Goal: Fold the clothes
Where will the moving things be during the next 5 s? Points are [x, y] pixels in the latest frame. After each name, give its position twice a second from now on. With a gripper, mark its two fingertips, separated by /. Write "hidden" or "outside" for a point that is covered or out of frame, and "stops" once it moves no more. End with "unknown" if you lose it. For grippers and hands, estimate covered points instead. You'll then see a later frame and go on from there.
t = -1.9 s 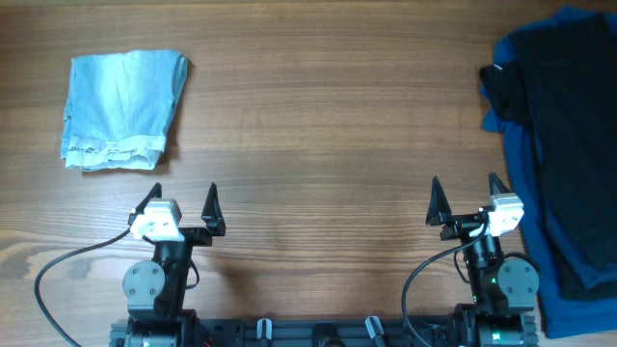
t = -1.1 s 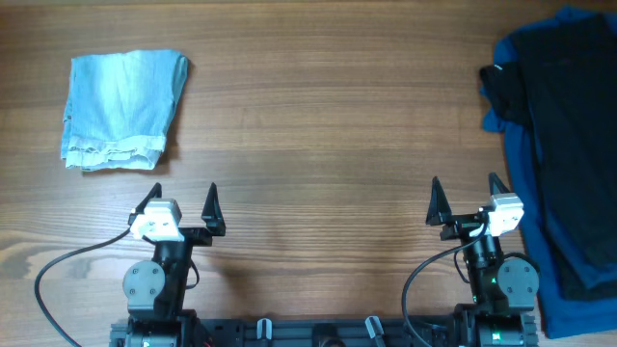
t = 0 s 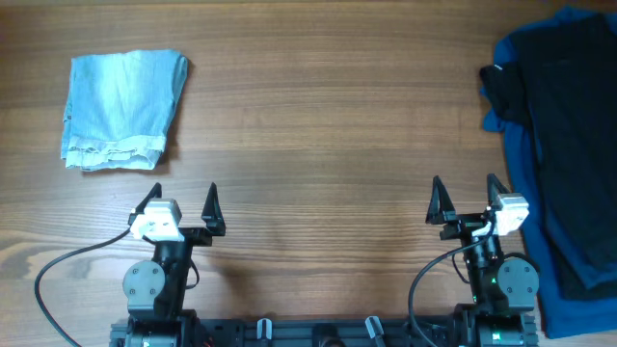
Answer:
black shorts: [578, 133] [578, 133] [578, 133] [578, 133] [578, 133] [578, 133] [578, 133] [578, 133] [505, 120] [414, 109] [347, 120]
robot's right gripper: [439, 177]/[489, 175] [441, 176]/[488, 175] [447, 159]/[487, 165] [434, 85]/[478, 88] [509, 52]/[548, 58] [532, 17]/[571, 20] [524, 60]/[558, 62] [533, 65]/[534, 65] [520, 44]/[521, 44] [282, 88]/[289, 85] [257, 117]/[274, 108]

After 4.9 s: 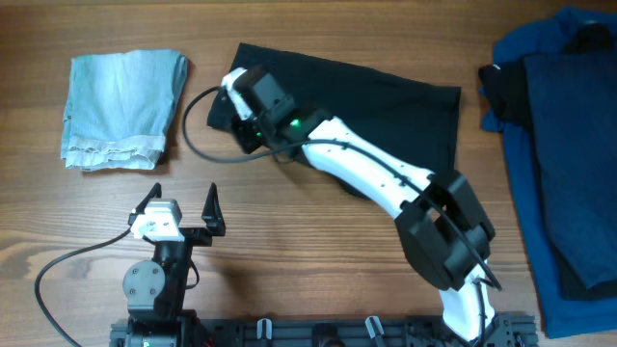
robot's left gripper: [160, 184]/[211, 184] [160, 184]/[211, 184] [173, 181]/[223, 187] [154, 53]/[210, 47] [217, 57]/[242, 53] [247, 89]/[247, 89] [248, 119]/[248, 119] [248, 118]/[249, 118] [249, 113]/[250, 113] [236, 57]/[245, 55] [220, 15]/[235, 12]
robot's right gripper: [234, 125]/[249, 116] [392, 83]/[423, 81] [424, 97]/[462, 101] [430, 99]/[459, 104] [435, 143]/[435, 143] [422, 155]/[423, 155] [430, 155]/[432, 156] [434, 148]/[458, 155] [445, 120]/[447, 120] [443, 109]/[487, 115] [460, 49]/[493, 54]

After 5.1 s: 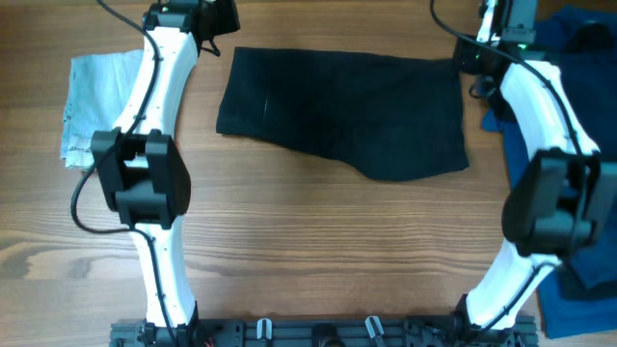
robot's left gripper: [218, 15]/[233, 12] [216, 19]/[231, 15] [220, 35]/[237, 30] [234, 51]/[248, 45] [235, 50]/[246, 46] [236, 52]/[246, 48] [240, 56]/[241, 56] [241, 56]/[241, 56] [236, 46]/[236, 46] [229, 63]/[229, 63] [211, 84]/[211, 84]
robot's right gripper: [457, 54]/[482, 58] [449, 55]/[467, 61] [447, 59]/[461, 64] [444, 59]/[459, 65] [450, 62]/[451, 62] [450, 62]/[451, 62] [447, 63]/[454, 65] [451, 63]/[451, 64] [454, 64]/[454, 64] [455, 90]/[456, 90] [457, 102]/[457, 102]

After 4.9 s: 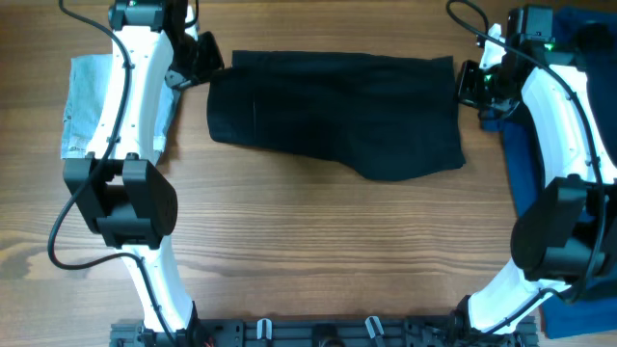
robot's left gripper: [211, 79]/[211, 79] [206, 84]/[206, 84] [208, 84]/[208, 84] [208, 84]/[208, 84] [208, 82]/[208, 82] [207, 79]/[209, 78] [206, 75]/[210, 74] [206, 75]/[210, 73] [203, 68]/[214, 64] [218, 54]/[234, 50] [214, 70]/[231, 64]
robot's right gripper: [457, 96]/[457, 96] [460, 113]/[461, 114] [434, 124]/[448, 132] [435, 128]/[448, 135] [424, 128]/[447, 133] [406, 135]/[430, 122] [407, 132]/[428, 118] [404, 140]/[421, 128] [411, 133]/[411, 132] stops

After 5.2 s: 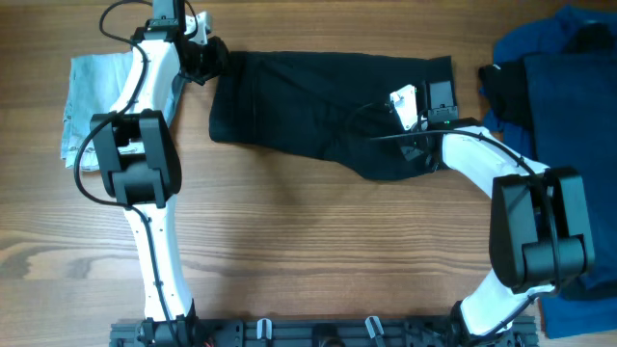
black shorts: [337, 111] [336, 110] [335, 110] [336, 94] [336, 78] [336, 62] [335, 79] [333, 97] [331, 115] [329, 125] [328, 131]
robot's left gripper: [226, 68]/[237, 64] [225, 64]/[225, 64] [222, 84]/[222, 84] [250, 118]/[250, 118] [249, 106]/[249, 106] [249, 69]/[249, 69] [226, 34]/[226, 34] [217, 118]/[217, 118] [217, 177]/[217, 177] [198, 193]/[232, 183] [208, 151]/[231, 144]
robot's right gripper: [411, 133]/[411, 132] [410, 127]/[411, 127] [420, 138]/[421, 138] [414, 155]/[415, 155] [404, 126]/[404, 126] [399, 104]/[399, 104] [417, 91]/[417, 91] [425, 165]/[425, 165] [425, 207]/[426, 207] [404, 221]/[431, 228] [413, 159]/[443, 164]

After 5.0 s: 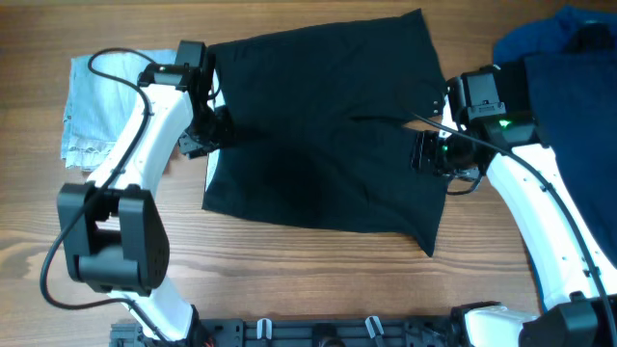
robot's left gripper: [208, 151]/[231, 144] [212, 150]/[233, 145] [222, 153]/[239, 150] [218, 151]/[236, 151] [233, 171]/[238, 170] [214, 207]/[223, 203] [212, 236]/[212, 236] [214, 184]/[214, 184] [229, 212]/[229, 212] [223, 246]/[223, 246] [214, 157]/[215, 157]
robot's right gripper: [413, 159]/[443, 164] [413, 154]/[445, 157] [412, 152]/[446, 154] [412, 151]/[446, 153] [412, 151]/[446, 153] [411, 151]/[446, 153] [410, 152]/[448, 154] [410, 152]/[448, 154] [410, 152]/[448, 154] [410, 153]/[448, 155] [413, 149]/[435, 151]

